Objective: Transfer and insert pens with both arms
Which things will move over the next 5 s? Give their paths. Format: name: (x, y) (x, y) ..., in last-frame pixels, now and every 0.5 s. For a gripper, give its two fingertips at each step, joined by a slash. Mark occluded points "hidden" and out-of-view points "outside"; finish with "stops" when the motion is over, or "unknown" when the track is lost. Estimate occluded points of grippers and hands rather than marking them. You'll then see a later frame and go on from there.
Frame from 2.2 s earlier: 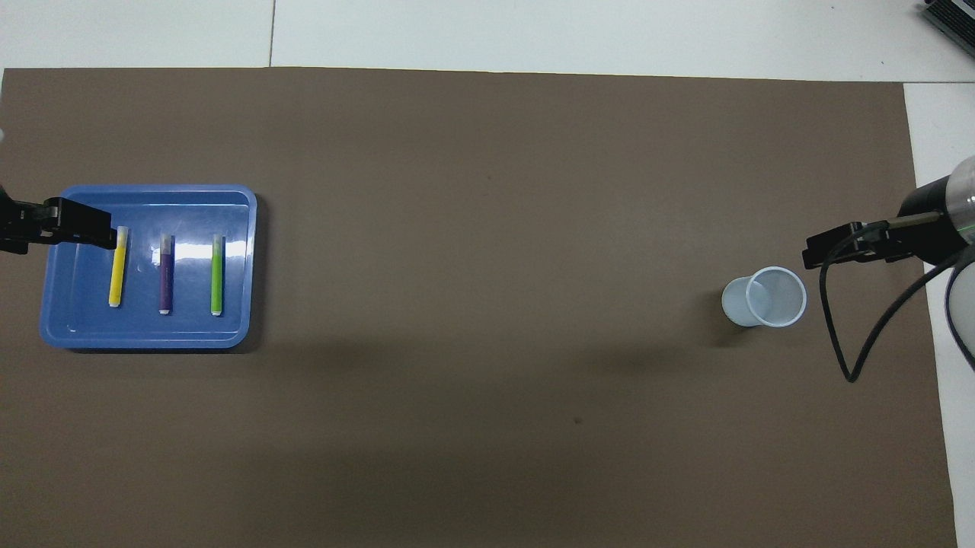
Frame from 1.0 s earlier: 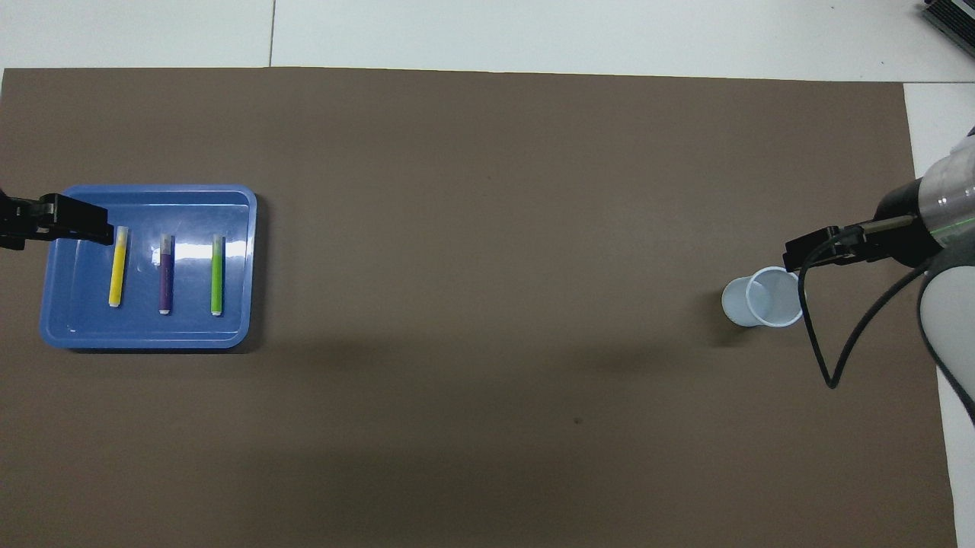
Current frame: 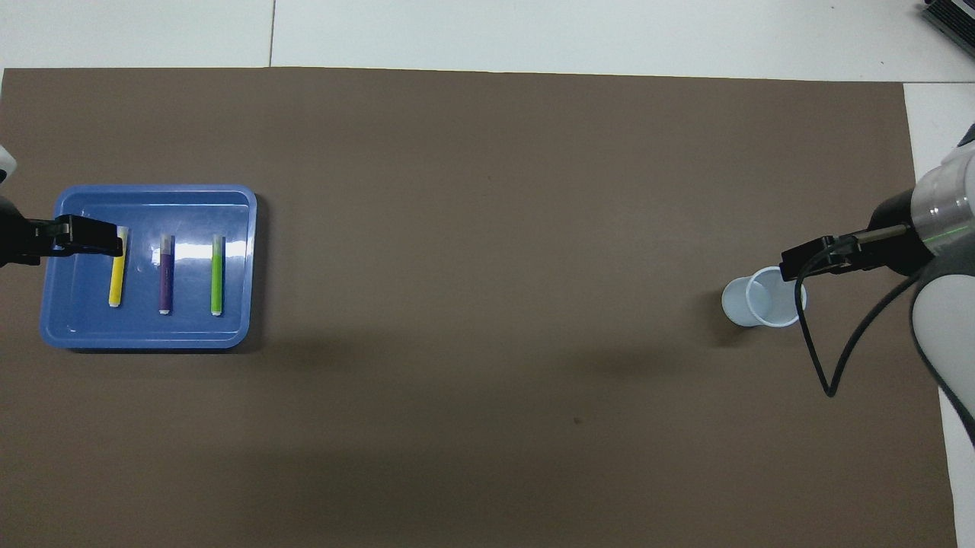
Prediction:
robot's left gripper: (119, 253)/(43, 263) (155, 264)/(86, 272) (184, 261)/(121, 269) (204, 256)/(146, 264) (225, 251)/(172, 259) (231, 252)/(183, 259) (233, 257)/(191, 263) (233, 261)/(196, 266) (223, 266)/(214, 267) (222, 267)/(213, 268) (210, 261)/(200, 262)
robot's right gripper: (862, 261)/(788, 271) (828, 266)/(757, 279) (795, 273)/(728, 281) (759, 270)/(694, 277) (733, 265)/(670, 266) (721, 264)/(659, 263) (692, 275)/(629, 270) (650, 281)/(592, 267) (623, 293)/(564, 277) (623, 293)/(564, 277) (614, 298)/(558, 274)

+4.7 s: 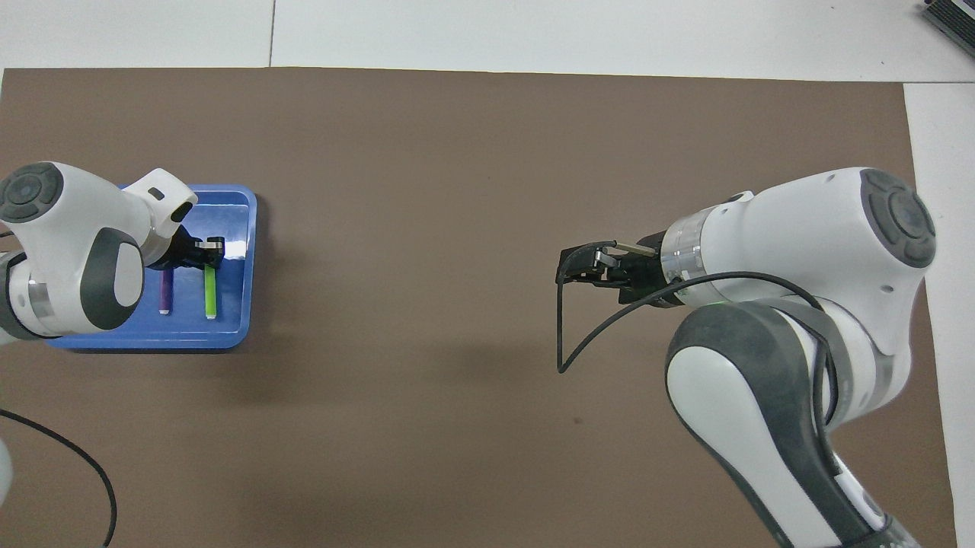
green pen: (210, 279) (203, 274) (188, 256) (183, 234) (213, 210) (264, 213) (303, 225) (310, 232) (312, 237) stops
robot's left gripper: (220, 269)/(210, 270) (203, 254)/(194, 256) (175, 232)/(165, 237) (176, 216)/(168, 224) (192, 198)/(189, 210) (250, 205)/(249, 219) (290, 220)/(289, 233) (296, 227)/(295, 241) (302, 235)/(301, 248) stops
robot's right gripper: (619, 295)/(561, 276) (613, 299)/(557, 273) (611, 303)/(555, 274) (607, 303)/(551, 275) (574, 283)/(525, 244) (493, 292)/(454, 237) (405, 304)/(379, 235) (373, 281)/(351, 209) (360, 259)/(342, 194) (348, 264)/(330, 207) (344, 253)/(332, 216)

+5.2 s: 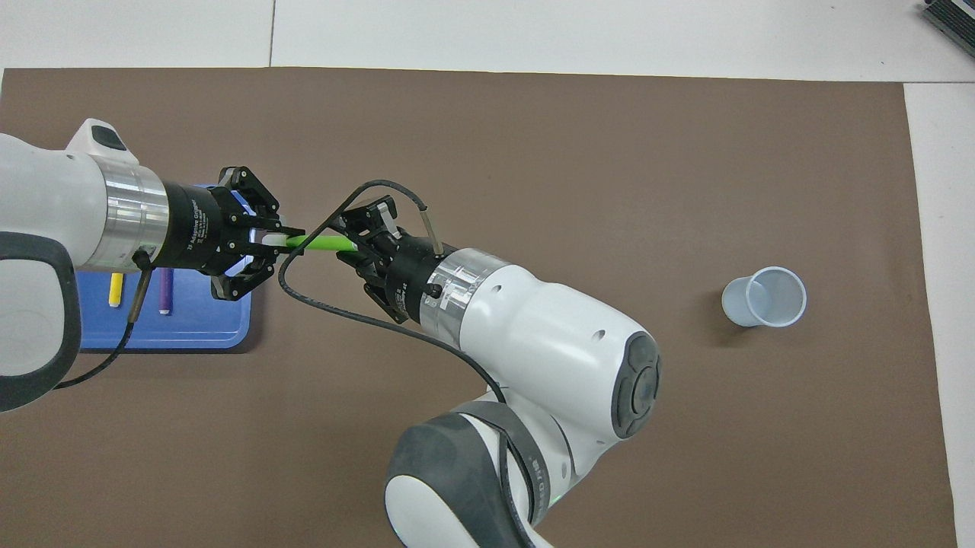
green pen: (312, 242) (306, 241) (306, 240) (308, 237) (329, 255) (407, 289) (534, 309) (657, 299) (762, 306) hidden hidden
robot's left gripper: (300, 237)/(299, 250) (296, 235)/(295, 248) (296, 234)/(295, 248) (294, 214)/(291, 271) (295, 218)/(285, 280) (250, 261)/(213, 308) (184, 288)/(139, 308) (157, 285)/(114, 298) (151, 272)/(109, 279) (153, 267)/(112, 272) (159, 261)/(119, 266)
robot's right gripper: (343, 249)/(333, 220) (340, 246)/(335, 232) (340, 245)/(336, 232) (344, 240)/(339, 226) (356, 253)/(349, 242) (427, 285)/(416, 279) (543, 301)/(531, 301) (677, 278)/(666, 282) (781, 280)/(770, 288) (811, 269)/(801, 277) (803, 260)/(793, 268)

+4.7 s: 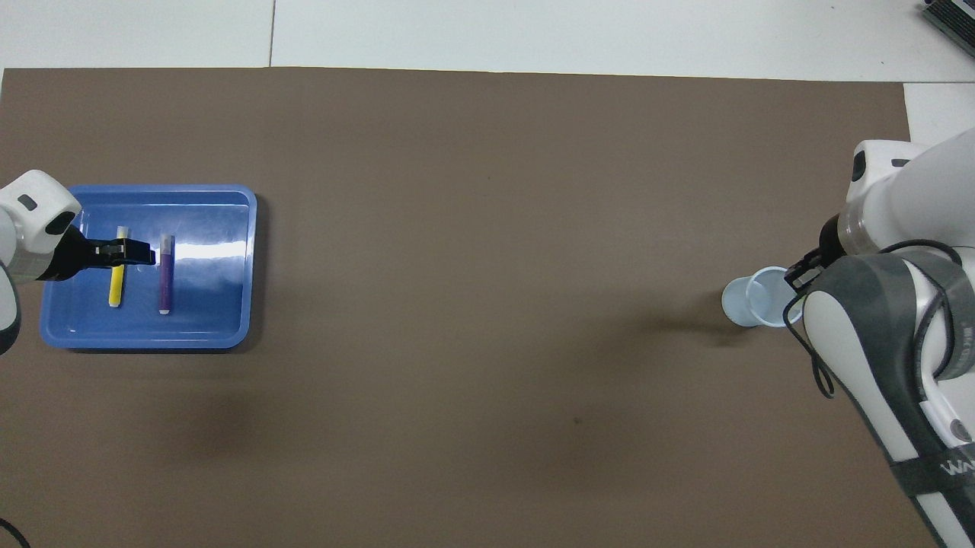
purple pen: (166, 274) (166, 274) (166, 274) (166, 274) (166, 274) (166, 274) (164, 275) (164, 276) (161, 265) (157, 251) (183, 228)
robot's left gripper: (154, 265)/(113, 270) (162, 259)/(123, 264) (176, 257)/(139, 261) (178, 256)/(140, 261) (184, 264)/(147, 268) (183, 269)/(151, 272) (173, 273)/(159, 274) (173, 273)/(164, 274) (165, 262)/(155, 264) (156, 247)/(146, 251) (184, 218)/(177, 228)
robot's right gripper: (808, 264)/(798, 272) (795, 258)/(785, 265) (781, 259)/(767, 269) (794, 249)/(751, 278) (752, 255)/(696, 279) (700, 271)/(642, 279) (682, 283)/(624, 284) (660, 289)/(602, 280) (656, 292)/(599, 278) (638, 298)/(584, 275) (629, 297)/(577, 267)

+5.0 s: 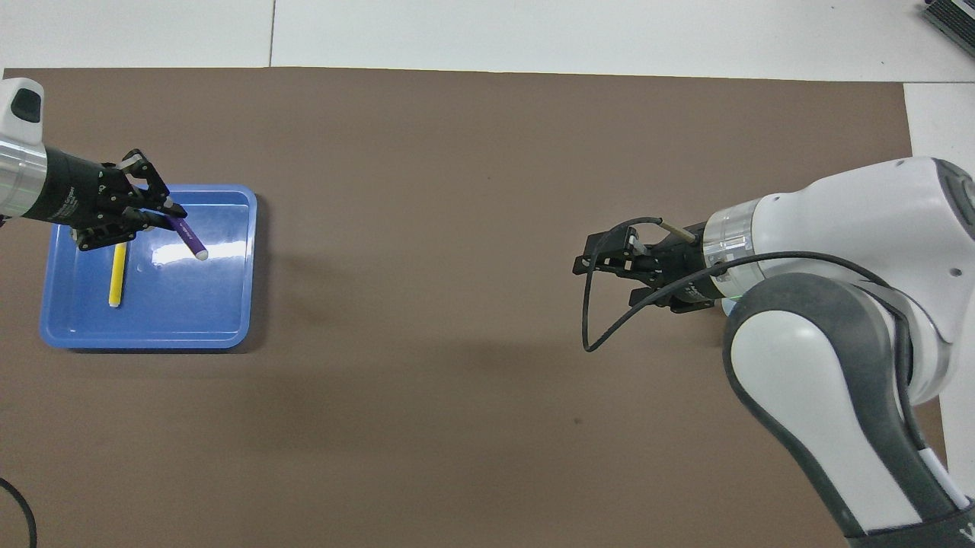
purple pen: (181, 230) (205, 203) (250, 209) (295, 215) (318, 230) (333, 245) (336, 253) stops
robot's left gripper: (182, 220)/(175, 229) (203, 198)/(201, 212) (246, 205)/(247, 219) (284, 217)/(288, 230) (308, 233)/(313, 246) (327, 245)/(331, 258) (329, 249)/(333, 262) (327, 251)/(332, 264) (326, 252)/(330, 265) (326, 252)/(330, 265) (318, 235)/(331, 284)
robot's right gripper: (630, 298)/(578, 269) (593, 277)/(548, 236) (514, 270)/(474, 220) (481, 263)/(443, 206) (422, 270)/(381, 216) (386, 257)/(347, 196) (360, 265)/(323, 215) (352, 251)/(334, 227) (351, 250)/(341, 238) (351, 250)/(341, 238) (357, 245)/(348, 232)

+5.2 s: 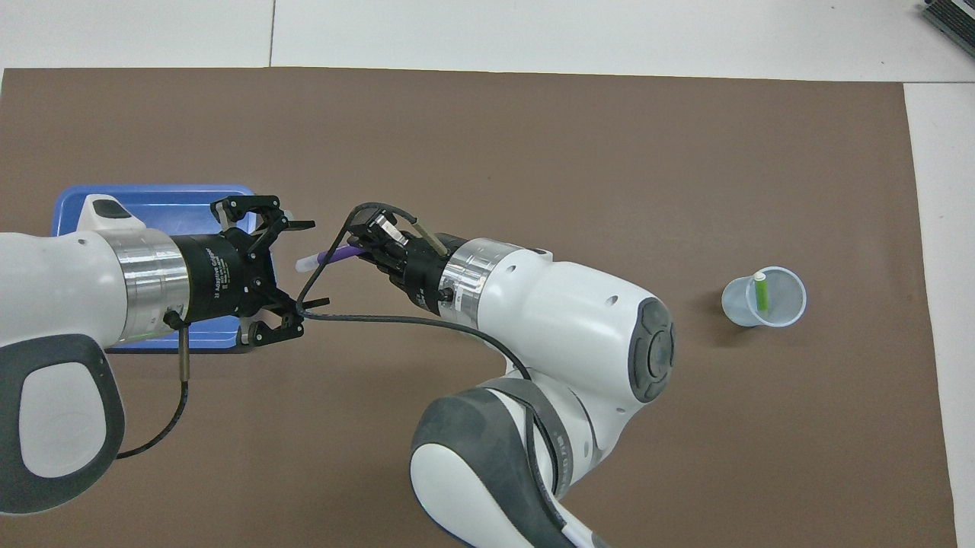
purple pen: (337, 256) (424, 278) (506, 300) (647, 312) hidden hidden hidden (756, 297) (756, 297) hidden hidden
robot's left gripper: (310, 229)/(325, 298) (225, 236)/(220, 305) (168, 269)/(133, 319) (129, 283)/(76, 308) (121, 271)/(68, 285) (122, 268)/(68, 274) (133, 266)/(82, 271) (132, 266)/(83, 270) (137, 260)/(93, 264) (142, 263)/(99, 267) (135, 263)/(106, 265)
robot's right gripper: (362, 247)/(352, 235) (437, 264)/(425, 257) (535, 287)/(521, 286) (661, 294)/(647, 300) (785, 268)/(774, 278) (772, 272)/(761, 282) (753, 279)/(743, 288) (783, 271)/(749, 301) (784, 283)/(731, 317) (726, 309)/(666, 313) (722, 311)/(661, 313)

